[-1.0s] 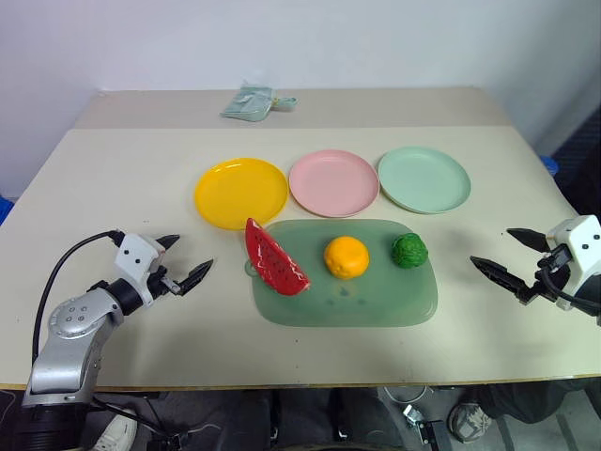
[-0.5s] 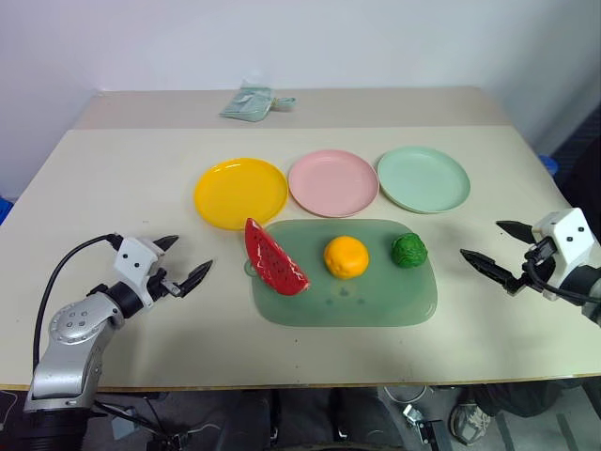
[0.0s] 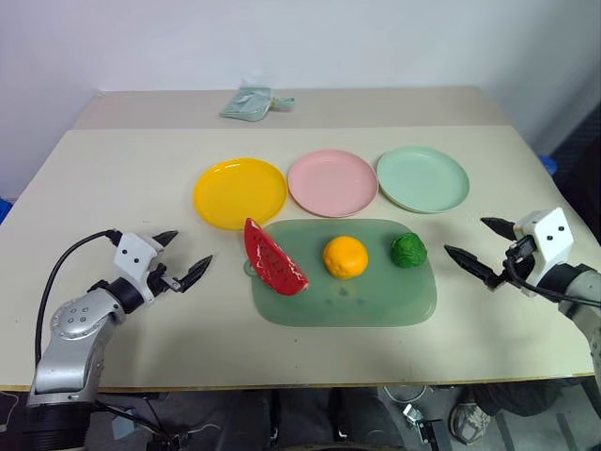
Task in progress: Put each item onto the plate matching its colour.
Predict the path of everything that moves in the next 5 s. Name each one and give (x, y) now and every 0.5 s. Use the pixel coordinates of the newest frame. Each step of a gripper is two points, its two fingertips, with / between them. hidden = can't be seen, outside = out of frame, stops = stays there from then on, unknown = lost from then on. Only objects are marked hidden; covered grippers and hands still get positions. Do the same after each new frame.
red watermelon slice: (273, 261) (273, 261) (273, 261) (266, 245) (254, 227) (301, 203) (339, 184) (330, 184) stops
left gripper: (178, 231)/(213, 255) (216, 225)/(251, 245) (254, 219)/(289, 235) (250, 223)/(281, 235) (241, 220)/(262, 226) (286, 195)/(308, 201) (321, 170)/(346, 177) (263, 206)/(289, 227) (238, 243)/(260, 276) (251, 234)/(271, 266) (293, 237)/(306, 267)
right gripper: (480, 219)/(443, 245) (454, 218)/(423, 249) (428, 218)/(402, 254) (411, 224)/(385, 260) (396, 229)/(373, 268) (388, 226)/(362, 264) (380, 221)/(352, 258) (376, 214)/(349, 252) (365, 223)/(340, 260) (366, 232)/(342, 268) (378, 237)/(354, 274)

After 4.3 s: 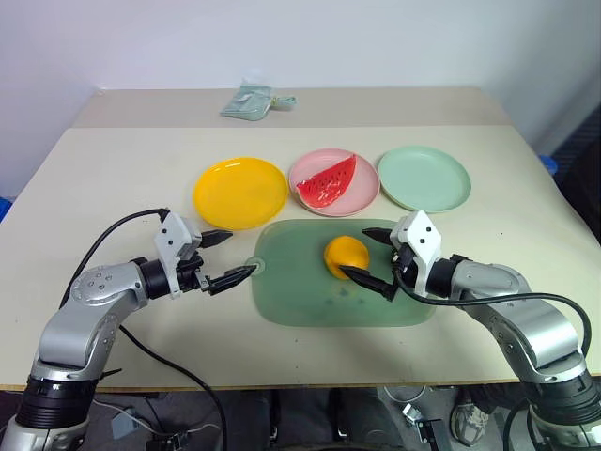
orange citrus fruit: (347, 257) (348, 259) (349, 260) (349, 261) (355, 261) (357, 264) (359, 265) (251, 186) (238, 176) (238, 180) (234, 181)
round green vegetable: hidden hidden hidden (409, 251) (415, 253) (415, 252) (414, 252) (418, 253) (420, 254) (422, 228) (425, 196)
left gripper: (234, 233)/(257, 266) (276, 236)/(292, 267) (318, 238)/(326, 268) (341, 237)/(344, 262) (301, 217)/(313, 251) (333, 233)/(339, 273) (353, 244)/(357, 280) (237, 178)/(261, 194) (227, 171)/(255, 180) (255, 195)/(279, 214) (284, 222)/(303, 254)
right gripper: (362, 230)/(337, 266) (374, 235)/(349, 272) (386, 240)/(361, 278) (395, 243)/(371, 281) (391, 235)/(366, 273) (398, 244)/(371, 282) (401, 247)/(374, 284) (402, 235)/(374, 272) (413, 224)/(382, 254) (423, 205)/(395, 229) (432, 185)/(408, 204)

